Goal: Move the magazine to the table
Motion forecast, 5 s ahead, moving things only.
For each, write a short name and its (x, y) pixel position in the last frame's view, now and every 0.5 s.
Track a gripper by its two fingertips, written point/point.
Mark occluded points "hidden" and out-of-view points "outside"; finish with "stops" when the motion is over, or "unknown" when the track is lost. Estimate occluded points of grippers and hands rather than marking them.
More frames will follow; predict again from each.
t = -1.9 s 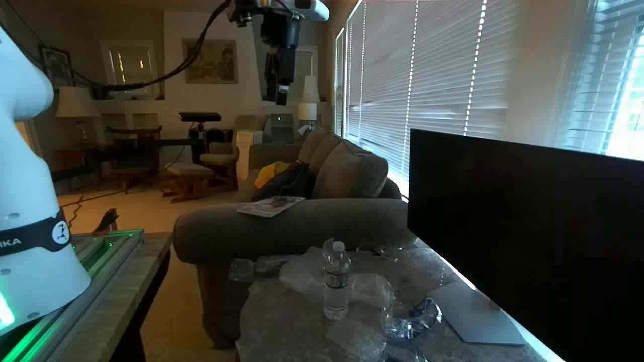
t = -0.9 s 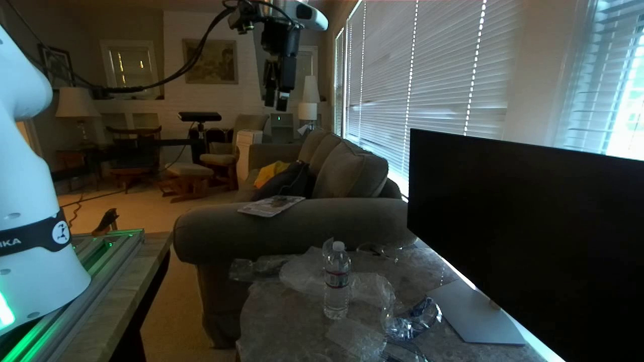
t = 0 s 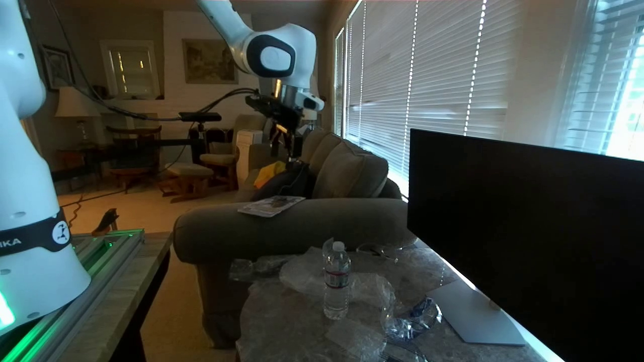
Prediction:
gripper: (289, 168)/(275, 157) (287, 190)/(273, 177) (288, 189)/(274, 177) (285, 195)/(270, 182) (284, 207)/(267, 190) (283, 210)/(267, 190) (280, 213)/(265, 193) (286, 215)/(271, 197) (282, 220)/(268, 201) (277, 222)/(266, 206) (272, 218)/(268, 212)

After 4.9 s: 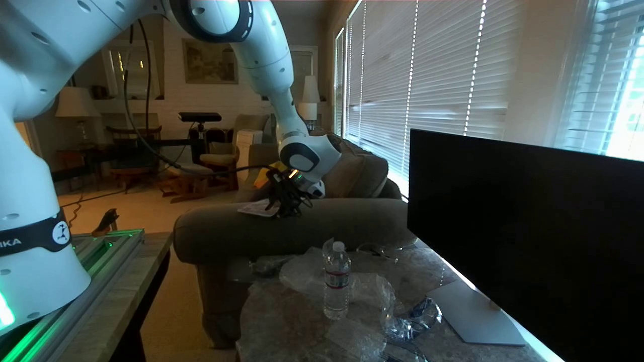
magazine: (271, 206) (268, 206) (269, 208) (270, 214) (272, 228) (273, 243) (272, 256) (272, 263) (277, 267) (284, 273) (288, 275)
clear plastic wrapper strip: (260, 267) (260, 267) (260, 267) (259, 268) (258, 268) (257, 268) (254, 272) (249, 276) stops
gripper: (273, 219)/(267, 210) (271, 215)/(270, 214) (272, 214)/(271, 213) (278, 216)/(278, 215) (283, 221)/(282, 220) (284, 231)/(284, 230) (283, 245)/(282, 244) (283, 254)/(282, 253) (290, 259)/(289, 258) (302, 269)/(301, 268) (310, 278)/(307, 277)

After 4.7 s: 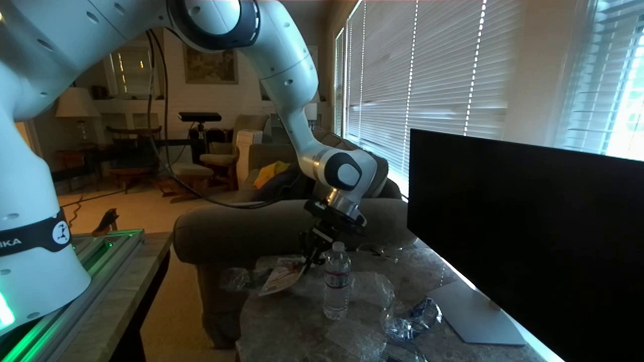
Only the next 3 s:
gripper: (305, 273)/(304, 272) (316, 281)/(308, 277) (331, 278)/(308, 268) (329, 259)/(301, 248) (323, 232)/(298, 220) (321, 200)/(302, 190) (316, 174)/(301, 167)

